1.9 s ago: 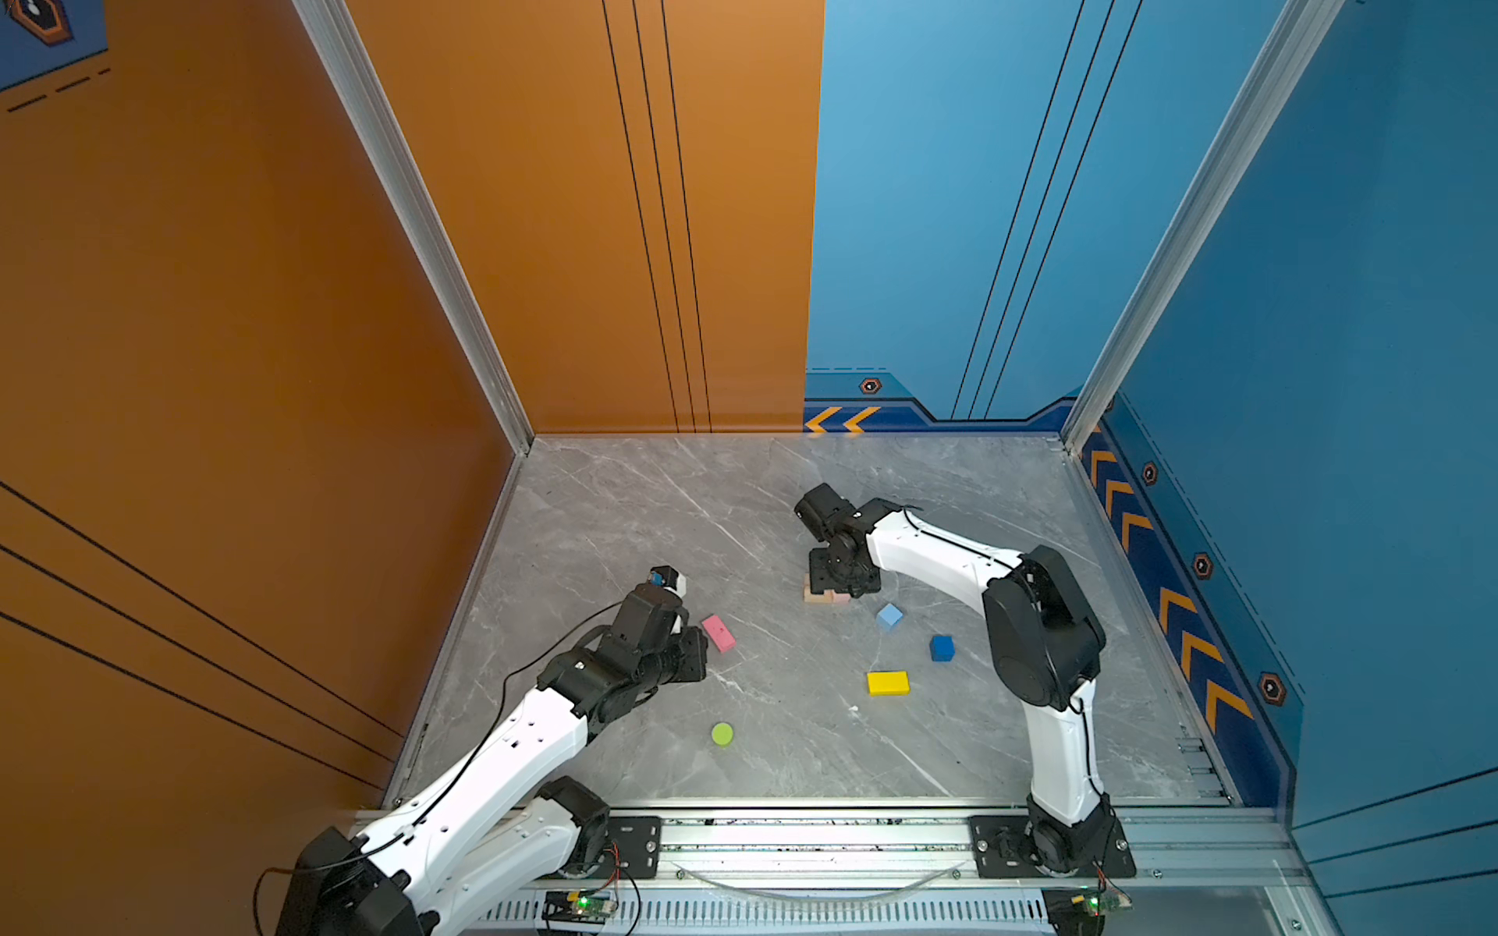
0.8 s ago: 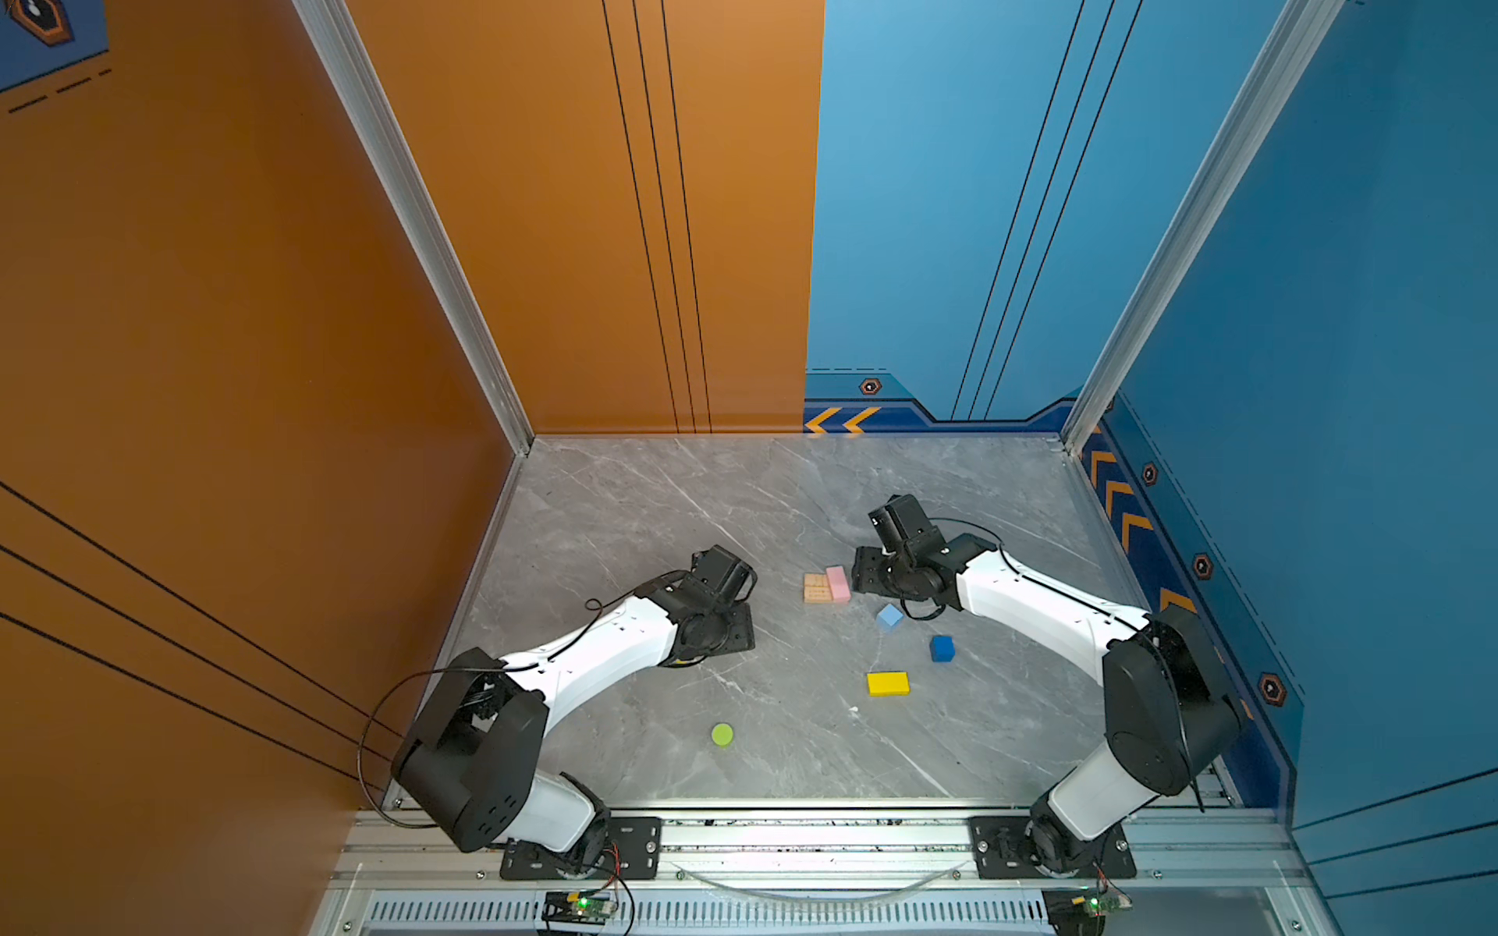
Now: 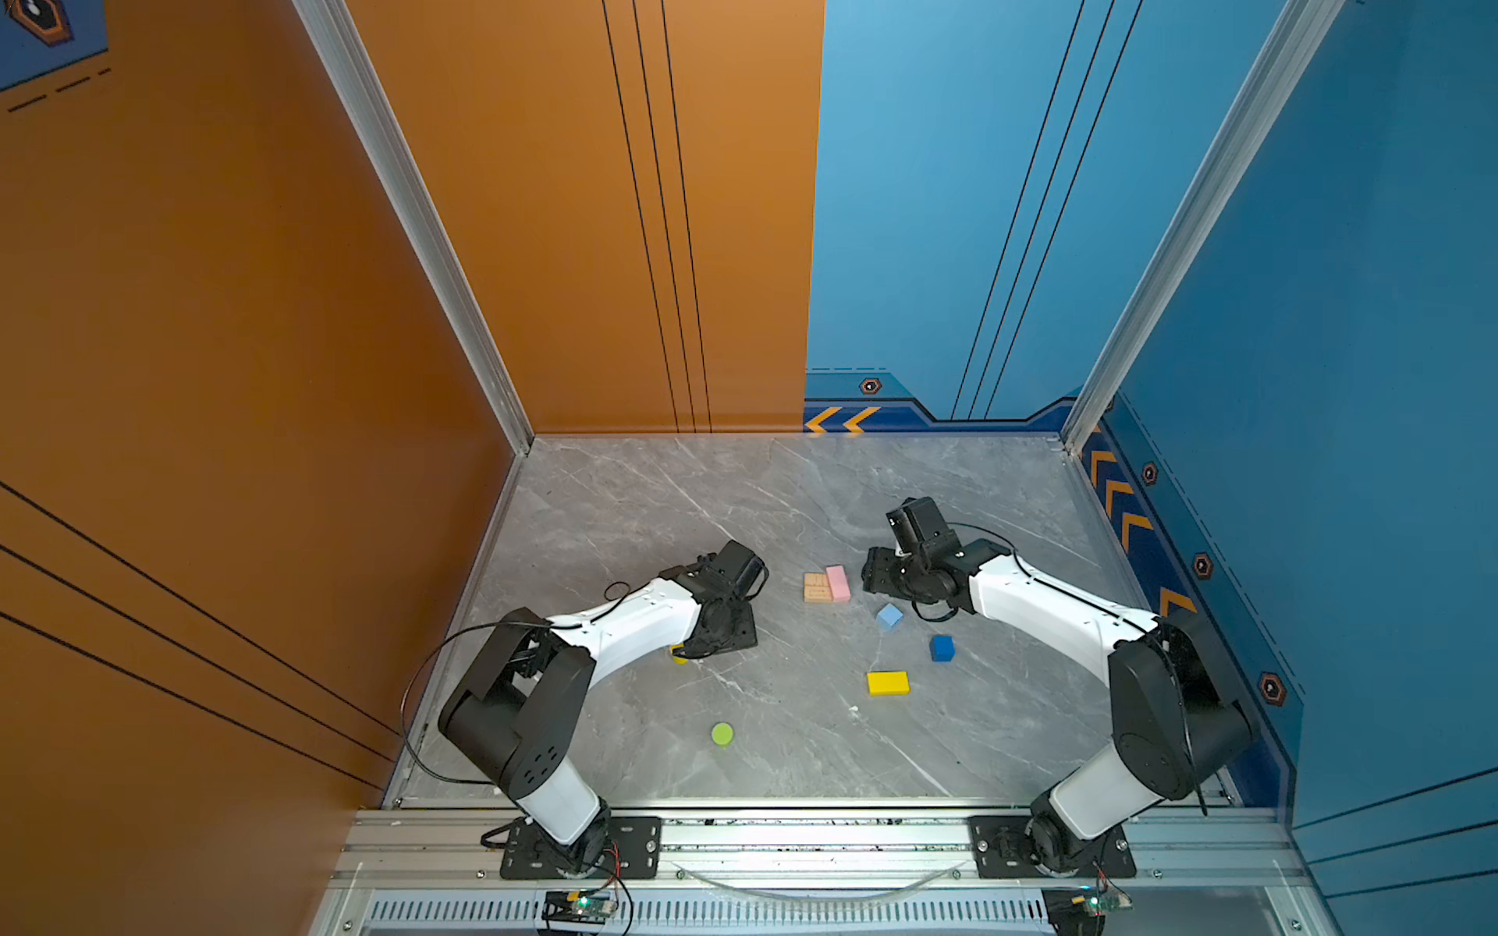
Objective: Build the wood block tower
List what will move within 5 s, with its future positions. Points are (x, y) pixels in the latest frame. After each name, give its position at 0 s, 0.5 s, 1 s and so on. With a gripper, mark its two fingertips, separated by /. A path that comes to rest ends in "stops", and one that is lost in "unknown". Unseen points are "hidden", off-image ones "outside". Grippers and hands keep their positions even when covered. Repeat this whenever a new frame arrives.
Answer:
robot's left gripper: (710, 643)/(745, 636) (705, 642)/(736, 636) (717, 631)/(732, 629) (756, 594)/(771, 593) (796, 582)/(811, 582) (810, 585)/(825, 585) (812, 582)/(827, 582) (810, 585)/(827, 585) (809, 584)/(831, 584) (808, 576)/(831, 577) (791, 586)/(812, 587)

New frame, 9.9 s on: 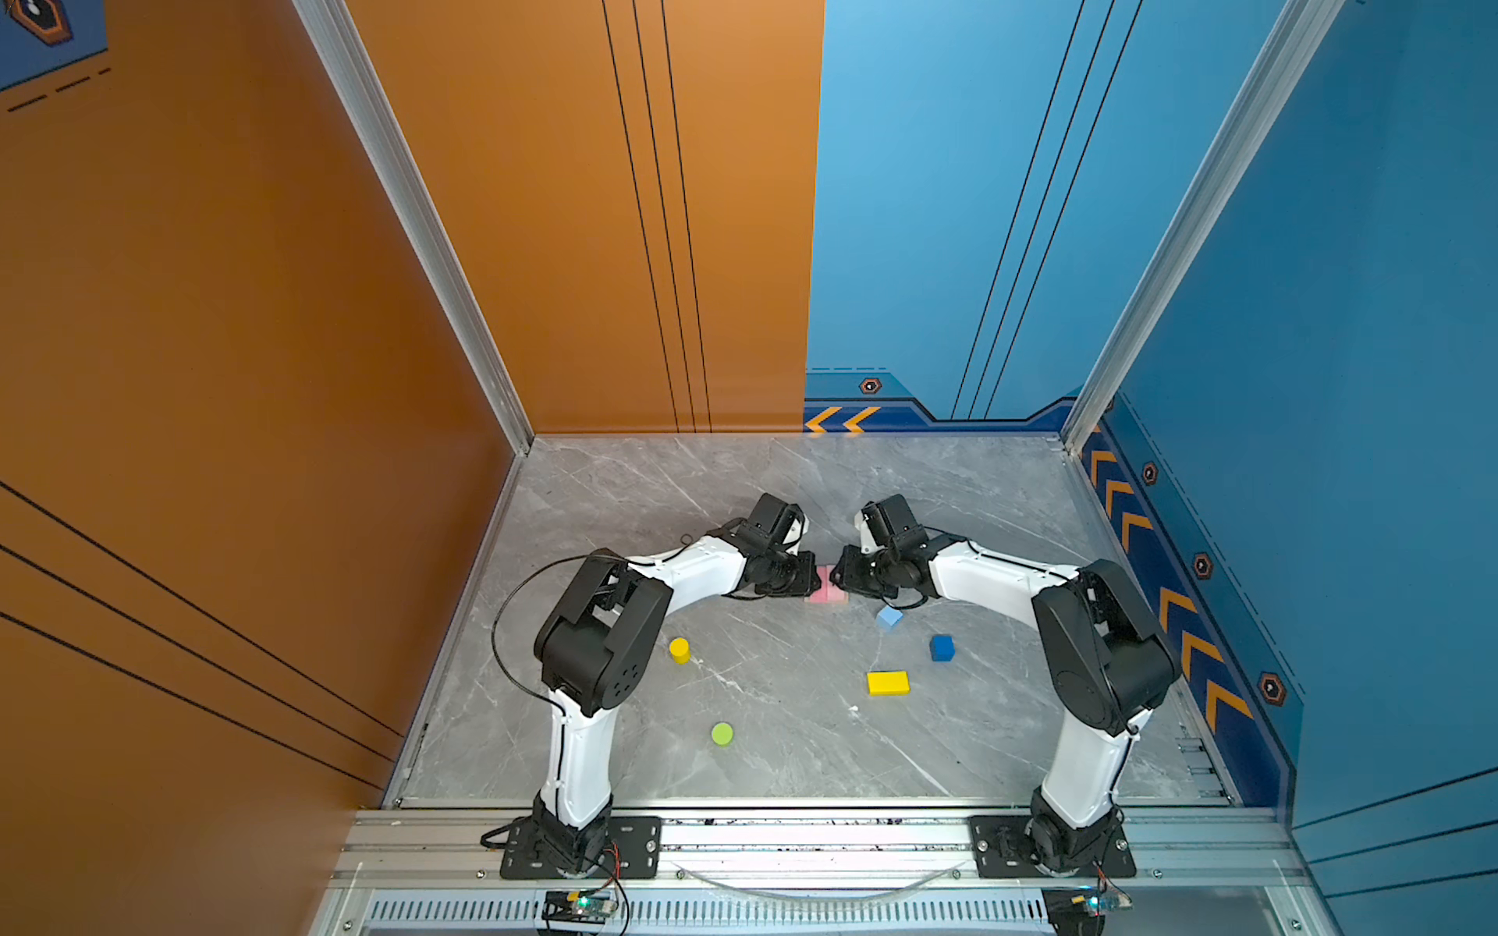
robot's right gripper: (830, 577)/(843, 581) (829, 577)/(844, 581) (828, 577)/(845, 582) (828, 573)/(849, 579) (852, 558)/(878, 564) (919, 616)/(950, 622) (943, 644)/(976, 650) (935, 647)/(969, 653) (930, 654)/(962, 658) (930, 646)/(952, 648) (931, 645)/(948, 646)

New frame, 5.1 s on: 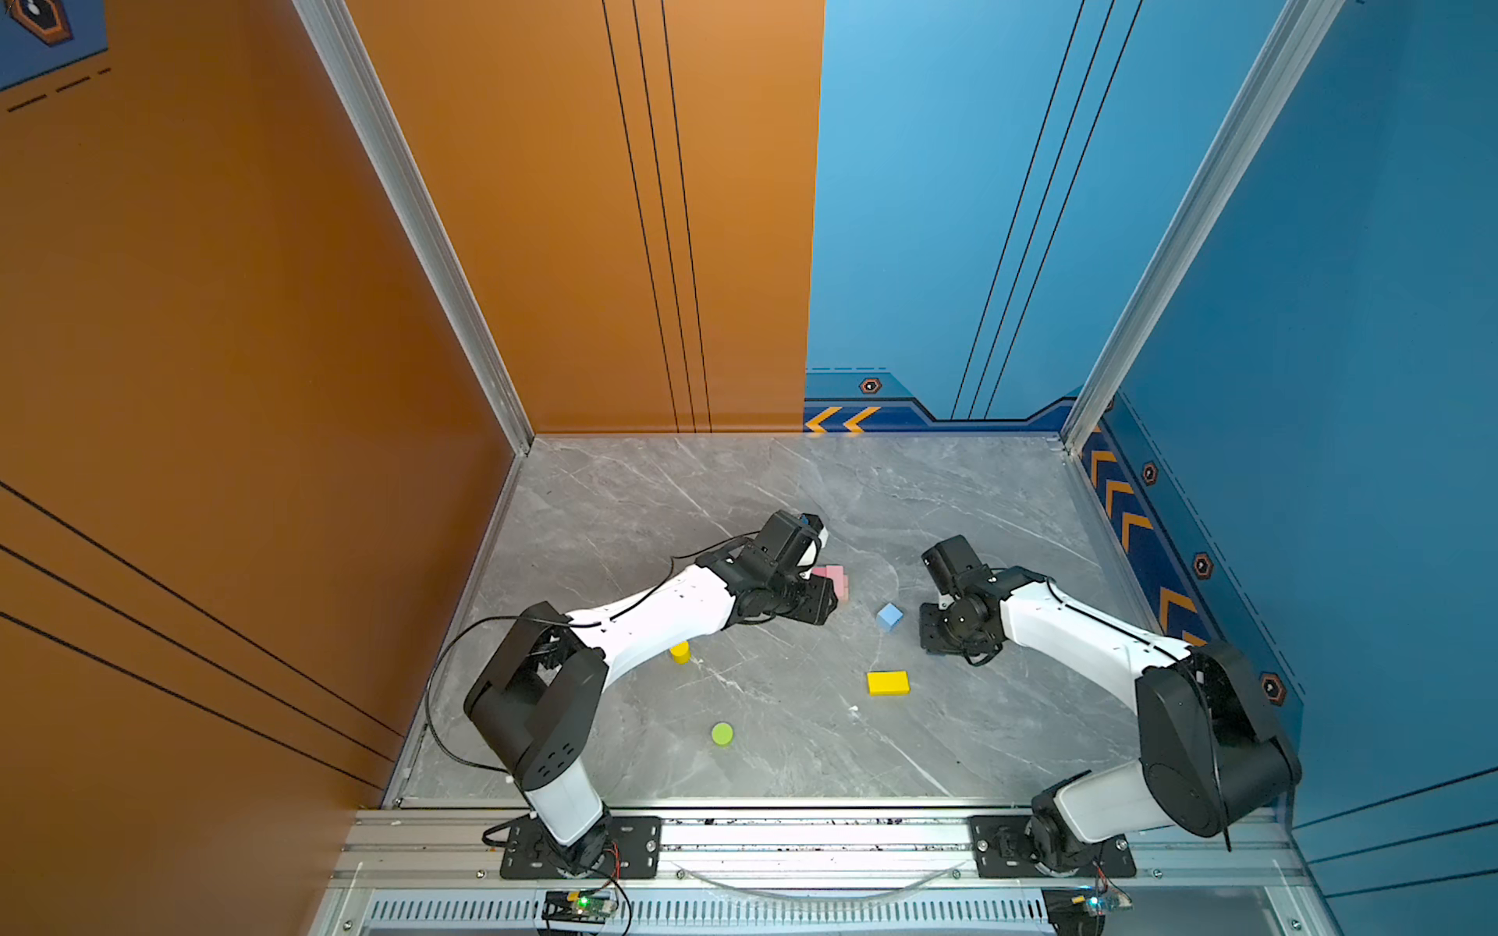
robot's left gripper: (812, 600)/(837, 606) (781, 598)/(806, 602) (751, 601)/(776, 603) stops
robot's right gripper: (929, 641)/(946, 643) (900, 598)/(917, 598) (835, 579)/(851, 577) (809, 577)/(825, 575) (807, 575)/(823, 573) (808, 574)/(825, 572) stops

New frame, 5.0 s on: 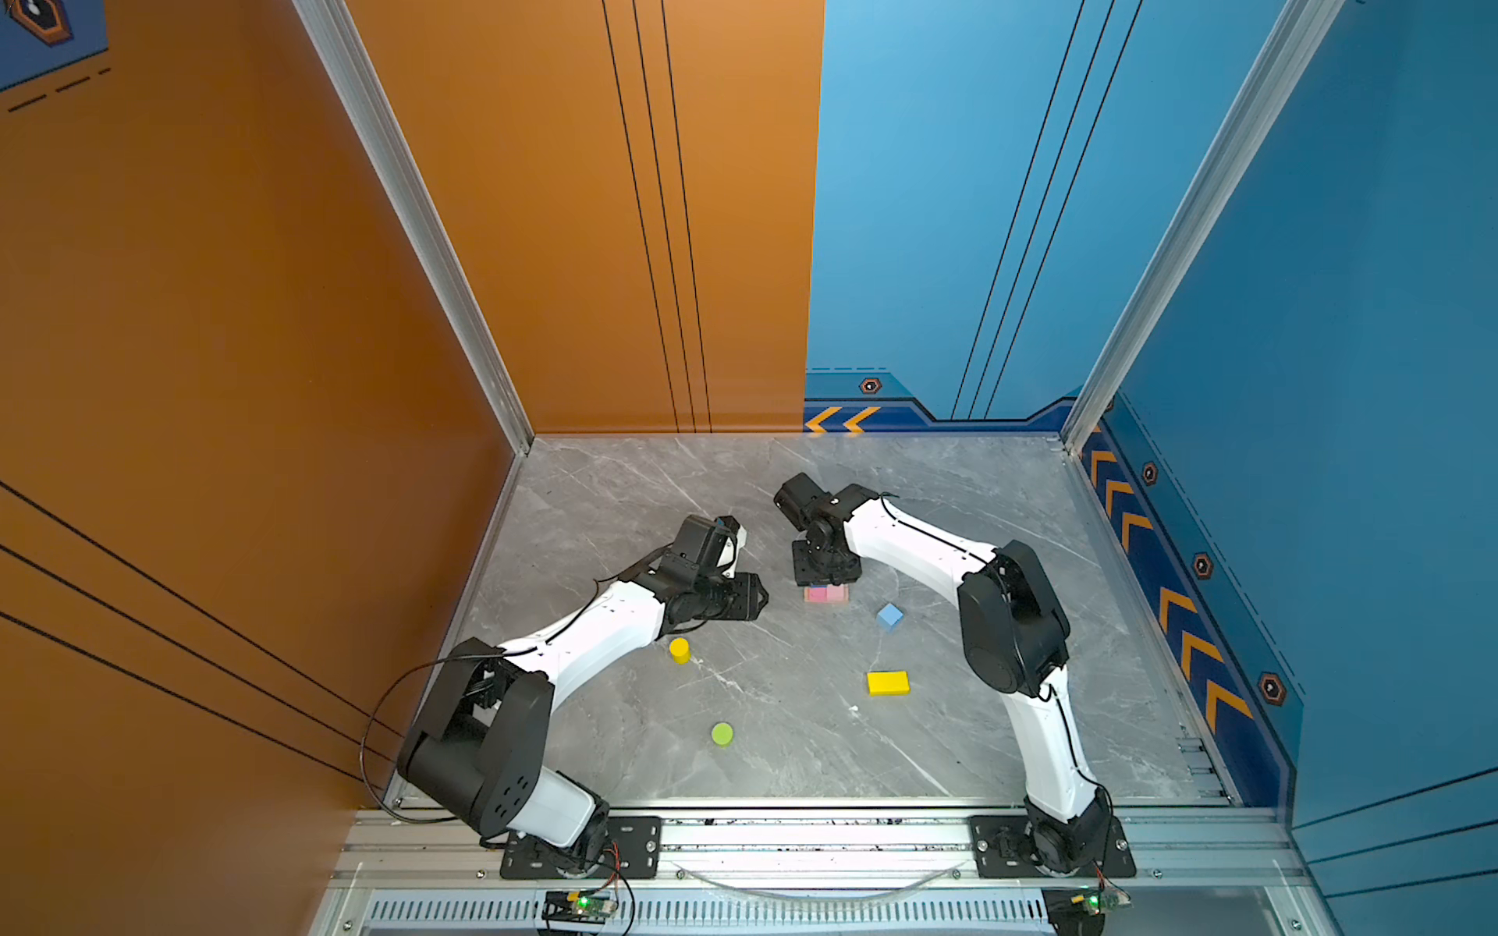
robot's left gripper: (742, 599)/(767, 599) (744, 600)/(766, 599) (779, 576)/(779, 576) (790, 571)/(790, 571) (797, 570)/(798, 570) (803, 574)/(803, 574) stops
robot's right gripper: (807, 578)/(835, 576) (810, 556)/(843, 555) (841, 564)/(842, 564) (836, 558)/(837, 558) (833, 568)/(834, 569) stops

